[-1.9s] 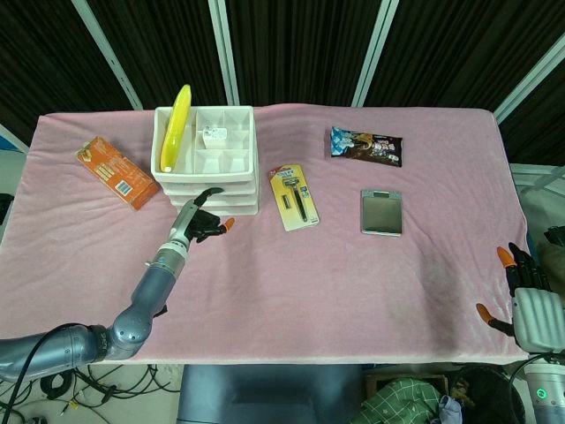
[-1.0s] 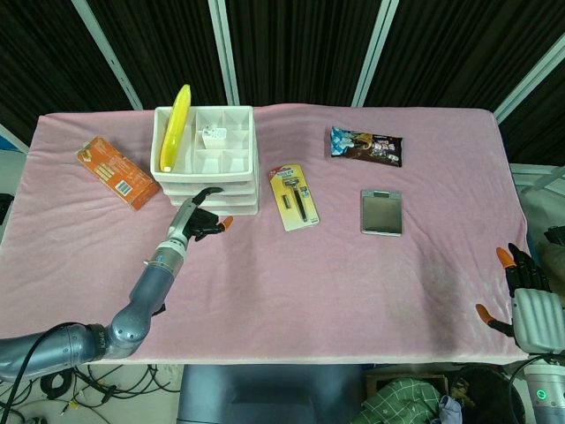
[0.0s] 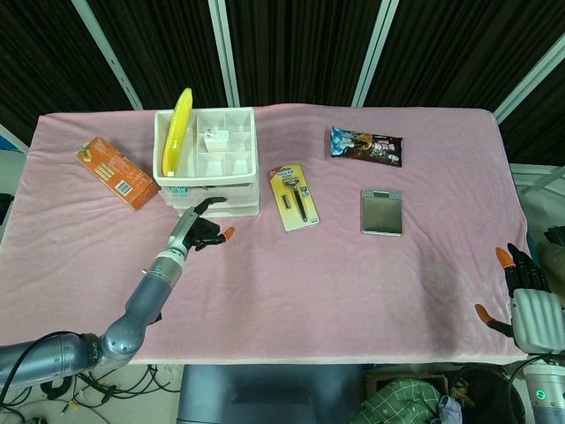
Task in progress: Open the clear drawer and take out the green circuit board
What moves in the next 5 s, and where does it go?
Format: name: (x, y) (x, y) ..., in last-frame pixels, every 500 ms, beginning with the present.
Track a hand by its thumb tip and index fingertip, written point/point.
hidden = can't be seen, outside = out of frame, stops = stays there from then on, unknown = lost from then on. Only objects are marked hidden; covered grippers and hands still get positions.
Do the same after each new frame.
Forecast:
clear plastic drawer: (208, 172) (207, 182) (207, 182) (207, 182) (207, 182) (207, 186) (207, 198) (206, 212) stops
green circuit board: hidden (202, 187) (202, 187) (202, 187) (202, 187) (202, 192) (201, 203) (200, 216) stops
small red cup: hidden (172, 188) (172, 188) (172, 188) (172, 188) (172, 192) (172, 202) (171, 216) (171, 216) (171, 216) hidden
teal binder clip: (178, 190) (177, 200) (177, 200) hidden hidden hidden (175, 217) (174, 231) stops
left robot hand: (232, 229)/(226, 200) (221, 240)/(217, 212) (207, 254)/(207, 219) (197, 230)/(203, 193) (194, 229)/(198, 197) (191, 232)/(194, 205) (187, 242)/(191, 220) (185, 258)/(190, 235) (185, 257)/(191, 230) (178, 225)/(179, 193) (183, 225)/(184, 195)

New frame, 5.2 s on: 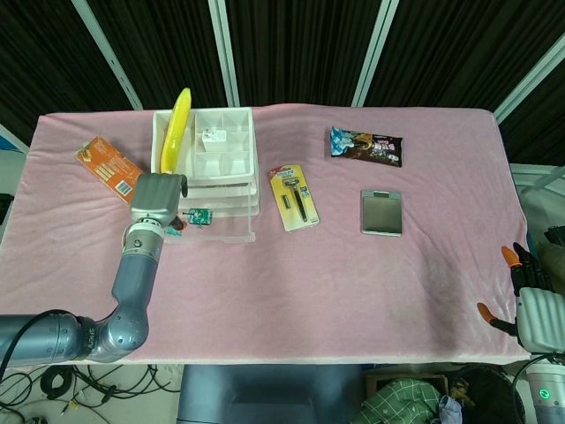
green circuit board: (200, 216) (200, 216) (200, 217) (200, 217) (199, 216) (198, 217) (198, 215) (200, 211) (188, 223) (162, 262) (161, 290)
left robot hand: (185, 225)/(185, 195) (194, 232)/(196, 204) (197, 232)/(200, 206) (200, 230)/(202, 205) (198, 227)/(200, 208) (197, 227)/(200, 208) (197, 225)/(199, 207) (198, 220)/(200, 202) (186, 234)/(189, 214) (159, 272)/(164, 252) (157, 298)/(163, 280)

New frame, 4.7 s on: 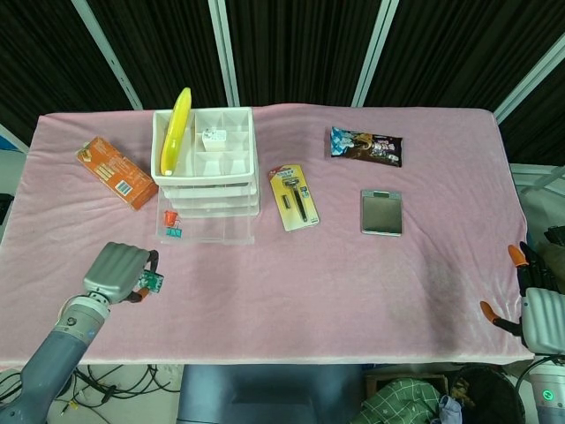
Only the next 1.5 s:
green circuit board: (150, 281) (168, 296) stops
left robot hand: (147, 291)/(153, 270) (164, 303)/(170, 287) (165, 303)/(171, 287) (164, 310)/(169, 285)

